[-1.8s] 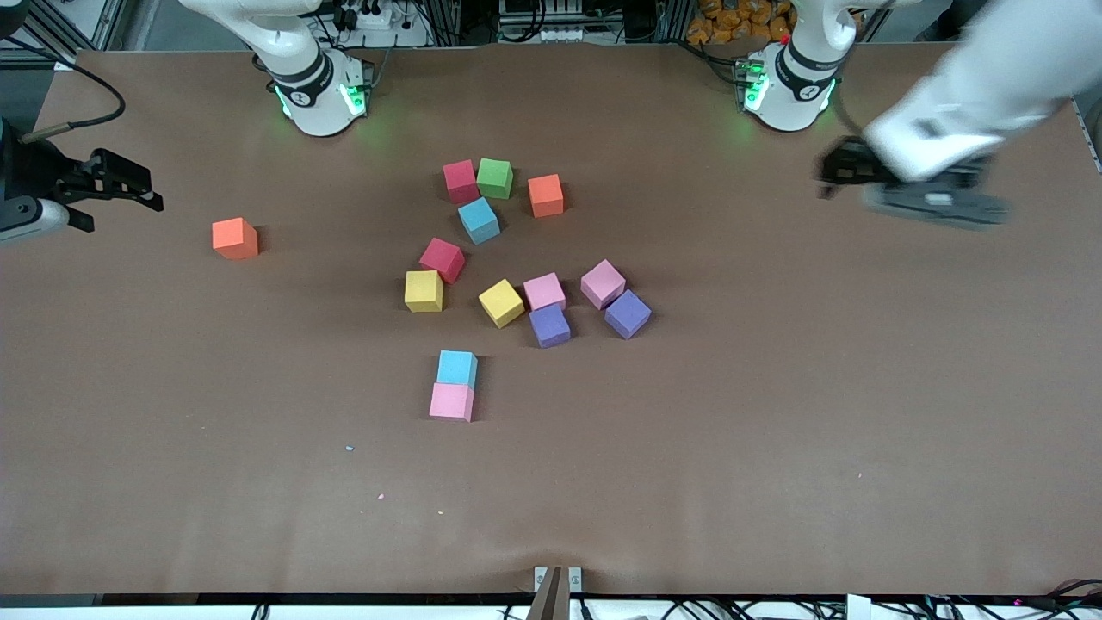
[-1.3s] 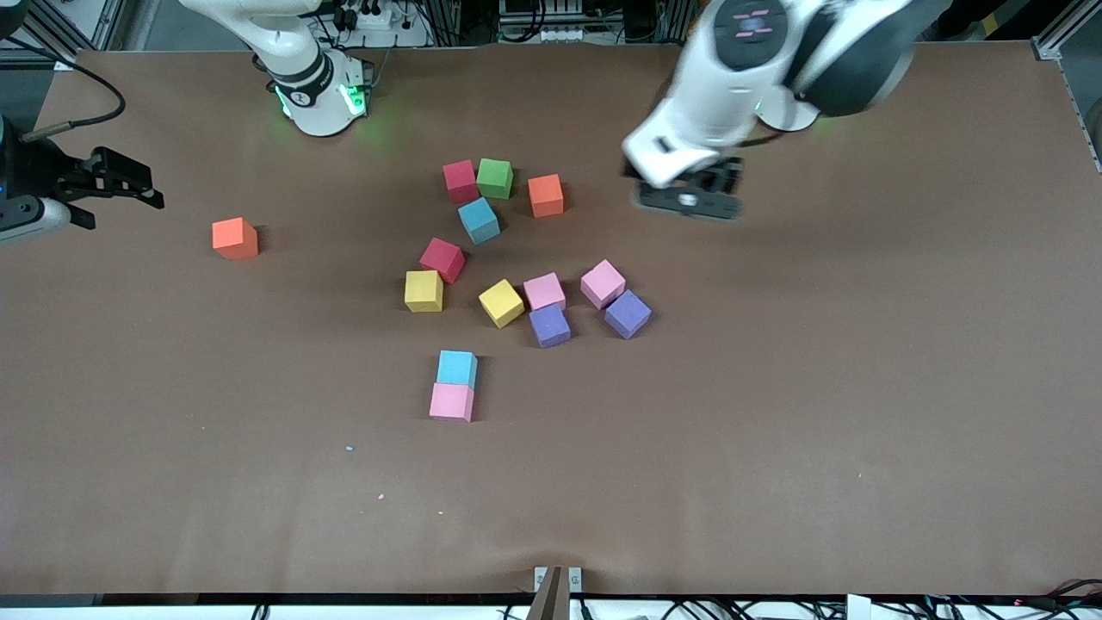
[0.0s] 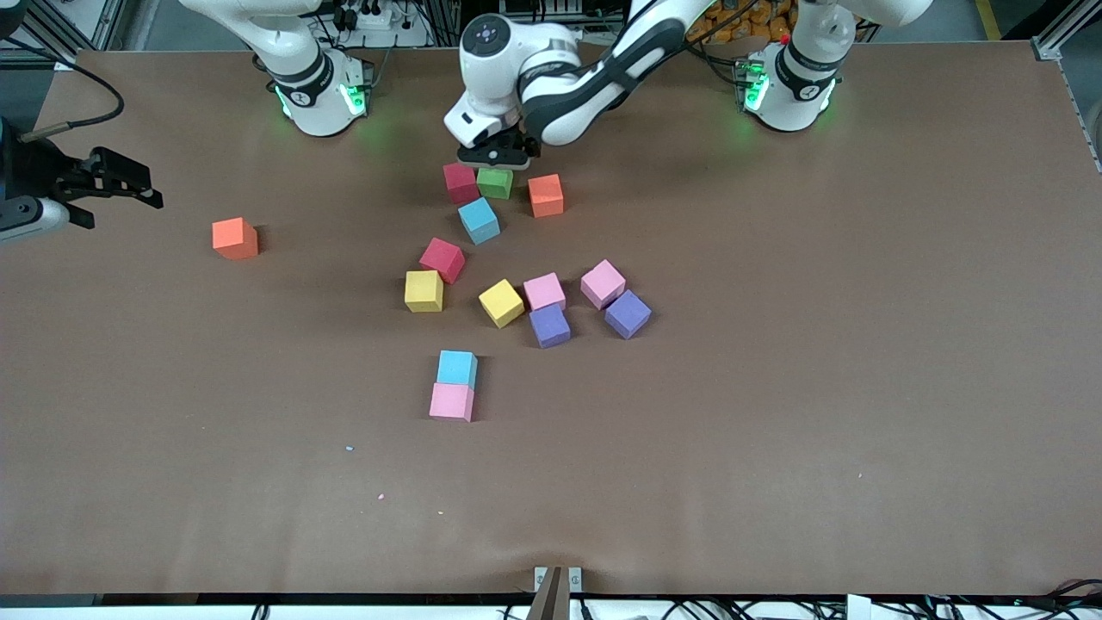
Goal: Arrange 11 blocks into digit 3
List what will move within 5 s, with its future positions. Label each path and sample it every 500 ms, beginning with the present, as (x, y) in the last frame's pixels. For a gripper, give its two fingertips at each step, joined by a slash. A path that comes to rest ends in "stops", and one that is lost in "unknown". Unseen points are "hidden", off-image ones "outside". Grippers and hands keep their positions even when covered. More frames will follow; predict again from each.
robot's left gripper: (480, 159)/(523, 161) (477, 165)/(517, 170) (483, 178)/(521, 185) (481, 183)/(513, 189) (484, 186)/(510, 190) (484, 187)/(510, 188) (485, 185)/(511, 184) (487, 184)/(513, 184) (491, 184)/(520, 185) (485, 187)/(525, 187) (490, 188)/(533, 188)
robot's right gripper: (95, 220)/(159, 202) (96, 220)/(159, 201) (95, 220)/(159, 201) (95, 220)/(159, 201) (97, 220)/(160, 201) (102, 226)/(166, 203) (130, 266)/(186, 232) (120, 276)/(178, 242) (106, 301)/(159, 263) (166, 291)/(221, 263) (205, 270)/(257, 248)

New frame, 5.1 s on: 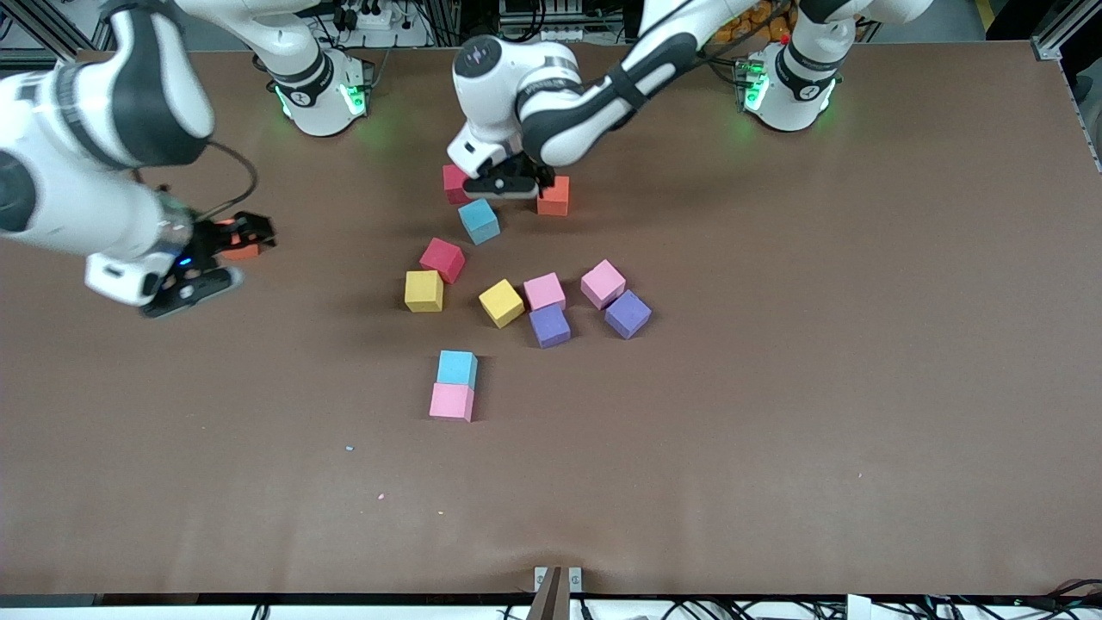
crimson cube: (460, 183) (460, 183) (460, 183) (460, 183) (460, 183) (461, 186) (463, 186) (449, 196) (415, 220) (380, 239) (353, 244)
robot's left gripper: (495, 193)/(538, 193) (516, 202)/(558, 205) (529, 188)/(570, 193) (534, 182)/(574, 188) (541, 186)/(567, 190) (540, 186)/(564, 194) (542, 187)/(561, 202) (548, 192)/(560, 212) (552, 187)/(557, 210) (553, 164)/(556, 187) (547, 166)/(550, 188)
robot's right gripper: (216, 264)/(269, 242) (294, 213)/(343, 194) (332, 193)/(381, 178) (384, 184)/(430, 172) (424, 176)/(467, 168) (436, 186)/(477, 179) (438, 186)/(479, 181) (444, 193)/(469, 191) (395, 229)/(421, 222) (360, 242)/(384, 229) (331, 250)/(354, 233)

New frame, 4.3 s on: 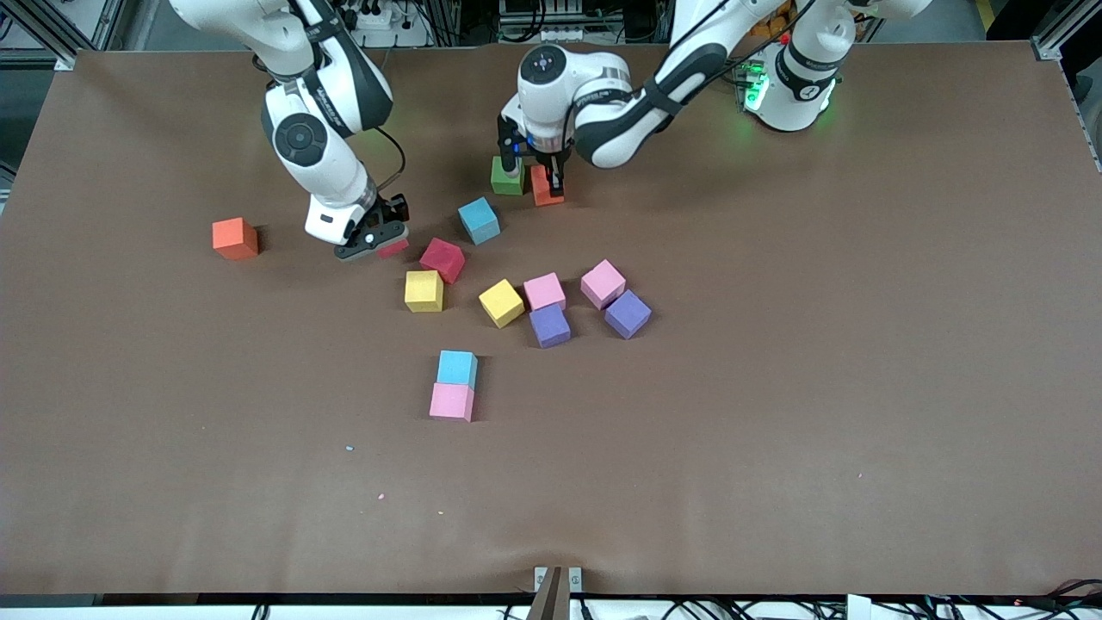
crimson cube: (391, 238) (362, 242) (340, 248) (335, 248) (331, 248) (327, 248) (337, 236) (353, 219) (368, 211) (383, 204) (396, 196)
orange cube: (548, 184) (546, 180) (536, 179) (533, 179) (530, 179) stops
robot's left gripper: (552, 169)/(556, 192) (552, 165)/(555, 187) (541, 164)/(544, 187) (543, 165)/(544, 187) (535, 164)/(535, 186) (534, 166)/(532, 188) (534, 168)/(531, 189) (532, 171)/(529, 192) (533, 166)/(531, 200) (538, 154)/(542, 190) (554, 170)/(570, 208)
robot's right gripper: (371, 240)/(396, 230) (340, 246)/(363, 230) (319, 252)/(342, 235) (317, 256)/(336, 235) (320, 262)/(330, 238) (323, 260)/(324, 234) (335, 243)/(333, 217) (353, 231)/(351, 205) (365, 226)/(363, 200) (379, 219)/(377, 194) (397, 209)/(397, 184)

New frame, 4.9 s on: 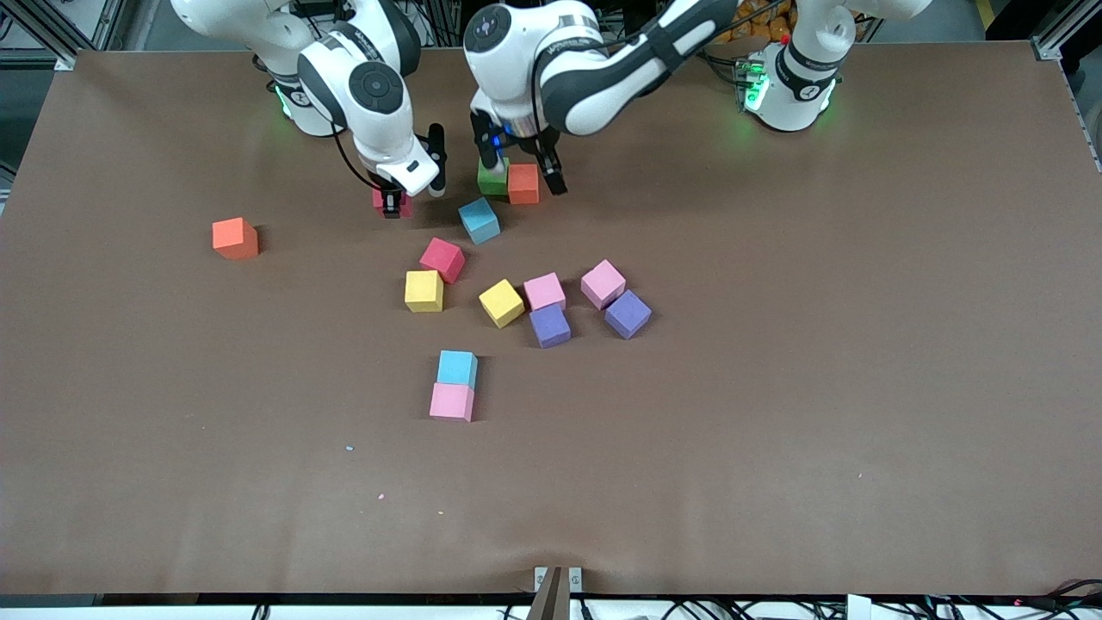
crimson cube: (393, 198) (408, 189) (435, 173) (447, 173) (456, 175) (466, 176) (474, 175) (481, 174) stops
robot's left gripper: (549, 155)/(562, 192) (571, 225)/(593, 261) (591, 280)/(614, 318) (590, 274)/(616, 310) (588, 253)/(616, 288) (587, 258)/(613, 293) (583, 264)/(607, 300) (580, 267)/(604, 303) stops
robot's right gripper: (393, 211)/(393, 186) (408, 202)/(408, 178) (433, 187)/(435, 164) (451, 179)/(453, 157) (459, 185)/(461, 163) (466, 186)/(469, 164) (478, 185)/(482, 164) (483, 185)/(487, 163) (483, 188)/(490, 157) (471, 192)/(484, 155) (438, 213)/(465, 178)

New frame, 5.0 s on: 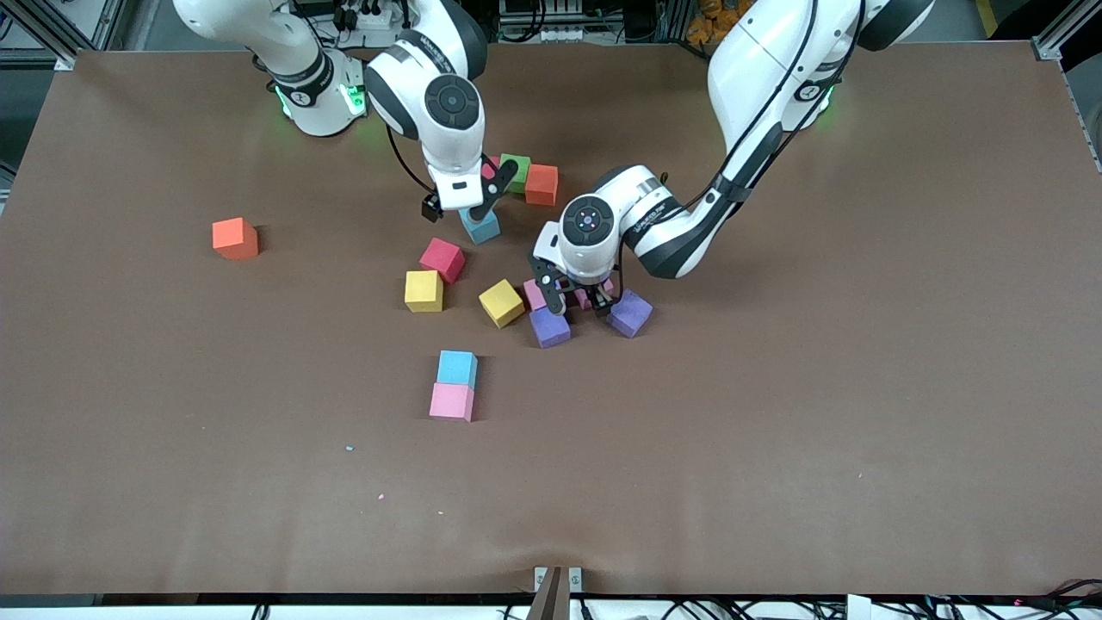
robot's left gripper: (580, 268)/(596, 305) (581, 274)/(593, 302) (582, 277)/(592, 300) (584, 279)/(594, 303) (583, 281)/(592, 305) (583, 281)/(591, 305) (585, 281)/(594, 306) (591, 286)/(600, 310) stops
robot's right gripper: (439, 213)/(465, 177) (453, 232)/(487, 207) (456, 238)/(492, 216) (459, 237)/(495, 216) (458, 238)/(496, 217) (457, 237)/(494, 217) (458, 232)/(492, 216) (465, 226)/(490, 221) (473, 214)/(497, 213) stops

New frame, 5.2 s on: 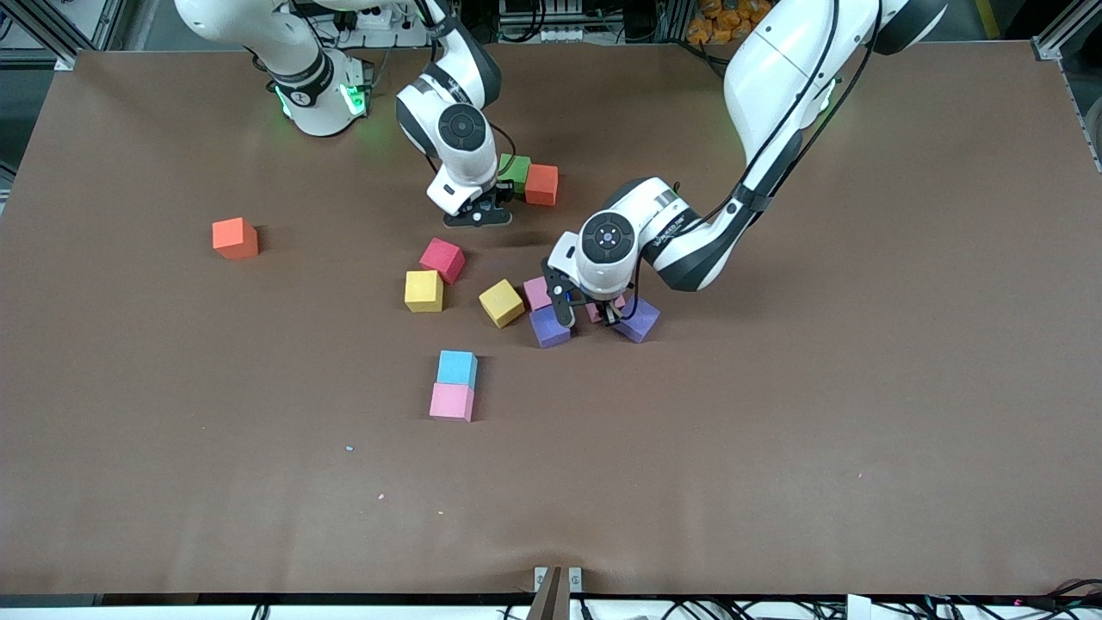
crimson cube: (443, 260) (443, 260) (443, 260) (443, 260) (445, 260) (445, 259) (452, 255) (474, 244) stops
robot's right gripper: (467, 206)/(495, 205) (458, 209)/(500, 207) (421, 237)/(464, 243) (409, 248)/(449, 261) (414, 250)/(452, 266) (415, 251)/(453, 267) (427, 258)/(451, 269) (465, 244)/(491, 251) (477, 236)/(503, 240) (469, 234)/(496, 237) (467, 234)/(493, 236)

